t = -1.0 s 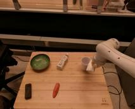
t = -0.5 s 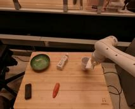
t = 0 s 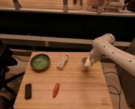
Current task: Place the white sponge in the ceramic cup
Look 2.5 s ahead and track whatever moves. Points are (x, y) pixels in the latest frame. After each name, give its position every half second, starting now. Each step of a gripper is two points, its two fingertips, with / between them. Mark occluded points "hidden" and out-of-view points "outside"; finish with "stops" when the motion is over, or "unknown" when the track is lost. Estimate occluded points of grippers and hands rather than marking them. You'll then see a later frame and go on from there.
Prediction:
robot's right gripper: (93, 63)/(92, 62) (93, 60)/(92, 60) (93, 60)/(92, 60) (93, 60)/(91, 59) (96, 61)/(88, 57) (96, 61)/(88, 57)

